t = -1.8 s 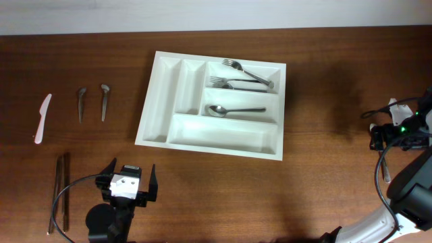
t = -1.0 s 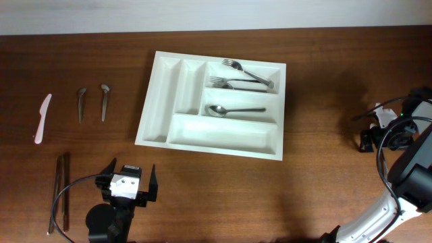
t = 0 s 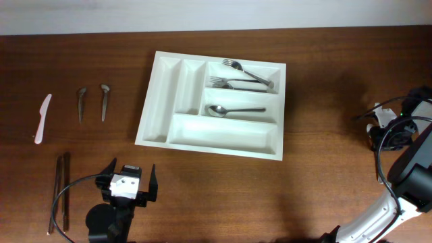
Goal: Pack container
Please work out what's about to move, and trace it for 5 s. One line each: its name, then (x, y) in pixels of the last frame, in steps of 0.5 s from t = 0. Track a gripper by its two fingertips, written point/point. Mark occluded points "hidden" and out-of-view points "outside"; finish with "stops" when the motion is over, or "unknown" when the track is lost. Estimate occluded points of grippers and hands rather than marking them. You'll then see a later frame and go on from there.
large steel spoon: (375, 153) (370, 127) (354, 92) (276, 79) (253, 105) (246, 112) (241, 112) stops
robot's right gripper: (373, 149)/(376, 149) (366, 140)/(366, 140) (348, 78)/(348, 78) (261, 75)/(261, 75) (249, 93)/(249, 93) (247, 95)/(248, 90) (237, 86)/(247, 67) (233, 82)/(246, 69) (232, 86)/(245, 74) (236, 83)/(250, 72) (239, 81)/(255, 70)

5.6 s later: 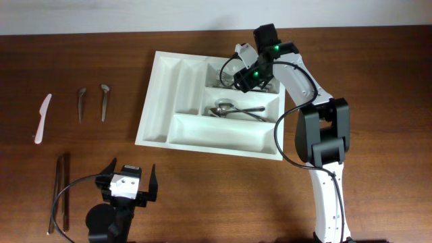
robot's left gripper: (117, 160)/(153, 166) (117, 160)/(153, 166) (117, 160)/(153, 166) (117, 160)/(153, 166) (117, 160)/(153, 166) (117, 160)/(153, 166) (117, 160)/(153, 166) (117, 160)/(153, 166) (114, 158)/(151, 163) (88, 129)/(130, 135) (63, 111)/(103, 111)
robot's right gripper: (236, 87)/(251, 77) (234, 69)/(251, 57) (249, 40)/(275, 26) (321, 31)/(358, 23) (392, 43)/outside (394, 64)/(430, 75) (388, 71)/(423, 81) stops

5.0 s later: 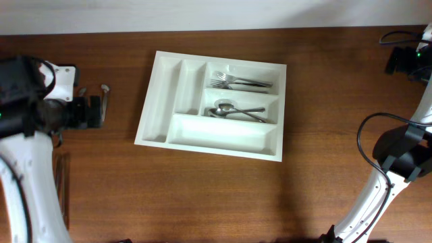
robot's left gripper: (63, 111)/(103, 111) (84, 121)/(116, 121) (79, 104)/(111, 103) (83, 103)/(113, 103) (84, 102)/(113, 102) (94, 99)/(122, 101) (95, 101)/(123, 102) (98, 102)/(120, 101) (104, 101)/(114, 101) (107, 101)/(110, 101) (108, 102)/(108, 102)

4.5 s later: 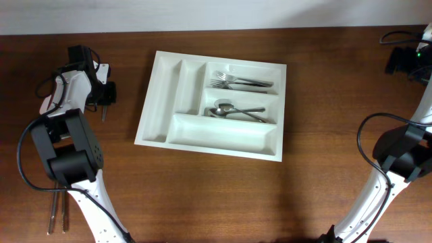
small steel teaspoon: (105, 101) (106, 102) (105, 91) (127, 90) (149, 90) (166, 89) (169, 95) stops
robot's left gripper: (107, 101)/(110, 101) (108, 102)/(108, 102) (110, 87)/(110, 87) (160, 77)/(160, 77) (165, 77)/(165, 77) (169, 89)/(170, 89) (164, 86)/(174, 87) (116, 77)/(136, 78) (65, 92)/(87, 88) (80, 118)/(100, 114) (76, 113)/(97, 110)

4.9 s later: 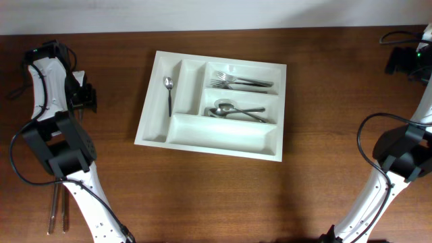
small steel teaspoon: (81, 104) (81, 104) (81, 104) (81, 104) (82, 104) (83, 104) hidden hidden (150, 76) (154, 75) (161, 85)
robot's left gripper: (77, 115)/(97, 111) (72, 111)/(92, 108) (72, 109)/(92, 107) (77, 110)/(96, 108) (82, 107)/(90, 106) (85, 106)/(87, 106) (87, 109)/(87, 109) (89, 96)/(89, 96) (148, 78)/(148, 78) (158, 76)/(158, 76) (165, 87)/(165, 87)

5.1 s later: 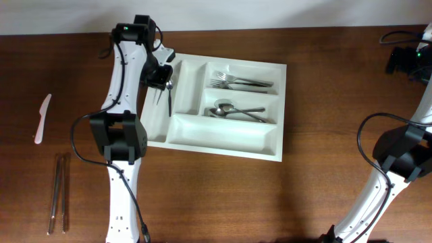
robot's left gripper: (166, 89)/(166, 89) (165, 87)/(170, 88) (131, 67)/(144, 70) (61, 87)/(94, 84) (37, 95)/(72, 92) (12, 123)/(46, 116) (25, 119)/(56, 116) (31, 124)/(60, 121) (31, 126)/(60, 123) (31, 125)/(60, 122) (34, 130)/(62, 127)

